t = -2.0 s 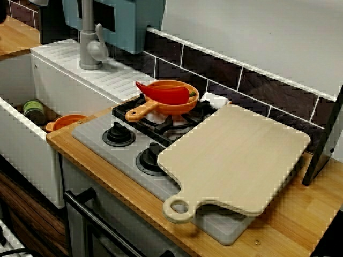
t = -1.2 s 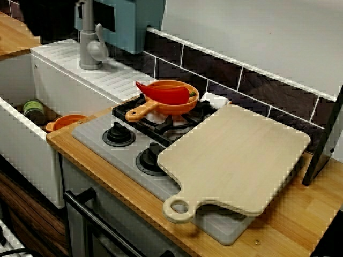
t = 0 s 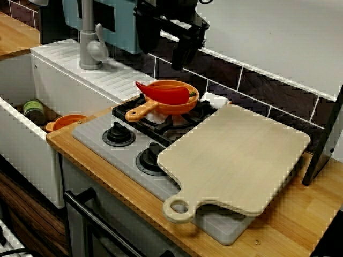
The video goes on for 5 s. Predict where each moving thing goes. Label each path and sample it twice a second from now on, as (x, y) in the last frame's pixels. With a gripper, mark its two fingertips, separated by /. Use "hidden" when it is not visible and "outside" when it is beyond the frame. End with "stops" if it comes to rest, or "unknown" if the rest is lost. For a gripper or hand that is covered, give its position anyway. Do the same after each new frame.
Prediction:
black robot gripper: (147, 52)/(177, 69) (143, 46)/(167, 63) (148, 46)/(165, 63) (155, 58)/(170, 76) (157, 72)/(172, 91) (156, 79)/(171, 97) (154, 79)/(170, 97) (151, 77)/(167, 92) (150, 76)/(166, 90) (153, 80)/(171, 94) (158, 85)/(176, 100)

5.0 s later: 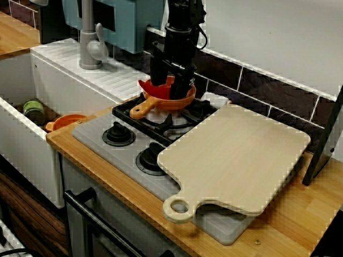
red chili pepper: (166, 91) (161, 88) (153, 84) (157, 82) (169, 83) (181, 85) (186, 103) (186, 132) (197, 139) (203, 138) (208, 138)
orange frying pan: (165, 96) (163, 97) (158, 98) stops
black robot gripper: (158, 85)/(176, 100) (154, 84)/(171, 97) (147, 82)/(162, 93) (152, 81)/(167, 92) (165, 80)/(181, 93) (178, 82)/(195, 96) (184, 99)/(203, 115) (184, 129)/(204, 147) (193, 136)/(214, 154) (198, 136)/(218, 153) (203, 136)/(223, 153)

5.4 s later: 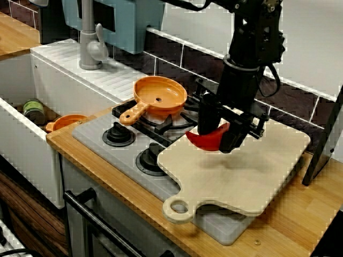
red chili pepper: (213, 138) (214, 135) (213, 141) (210, 150) (208, 151) stops
black robot gripper: (206, 135)/(226, 152) (208, 132)/(227, 149) (205, 131)/(230, 149) (195, 118)/(227, 137) (186, 96)/(217, 113) (173, 79)/(203, 95) (148, 80)/(175, 97) (123, 82)/(147, 99) (116, 86)/(139, 103) (114, 91)/(137, 108) (112, 95)/(135, 114)

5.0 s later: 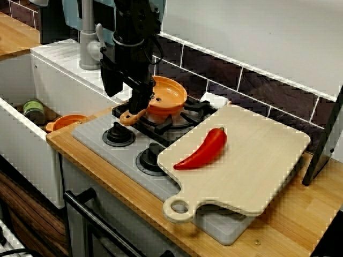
orange frying pan: (156, 99) (156, 99) (156, 99) (156, 99) (156, 99) (156, 98) (154, 98) (157, 89) (160, 86) (161, 88) (166, 90)
black robot gripper: (112, 95)/(135, 114) (116, 105)/(139, 123) (120, 111)/(142, 128) (121, 113)/(144, 130) (121, 113)/(143, 130) (119, 115)/(136, 128) (117, 115)/(132, 127) (117, 101)/(132, 114) (118, 97)/(133, 109) (122, 100)/(137, 112) (128, 101)/(142, 113)

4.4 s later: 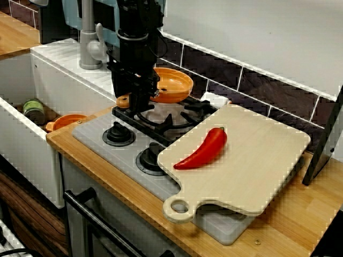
orange frying pan: (160, 87) (165, 90) (165, 92) (162, 98) (158, 103) stops
black robot gripper: (121, 100)/(136, 112) (127, 101)/(141, 113) (127, 102)/(141, 114) (124, 107)/(138, 120) (119, 111)/(138, 125) (128, 104)/(152, 118) (145, 93)/(171, 108) (162, 84)/(189, 97) (176, 78)/(203, 89) (181, 75)/(207, 85) (184, 92)/(210, 105)

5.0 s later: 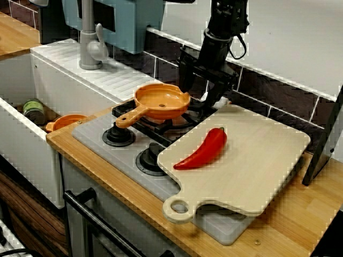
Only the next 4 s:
black robot gripper: (184, 92)/(210, 105) (185, 85)/(211, 98) (186, 79)/(213, 92) (187, 75)/(214, 87) (188, 71)/(215, 83) (187, 72)/(213, 82) (186, 76)/(211, 86) (187, 85)/(211, 95) (189, 94)/(213, 104)

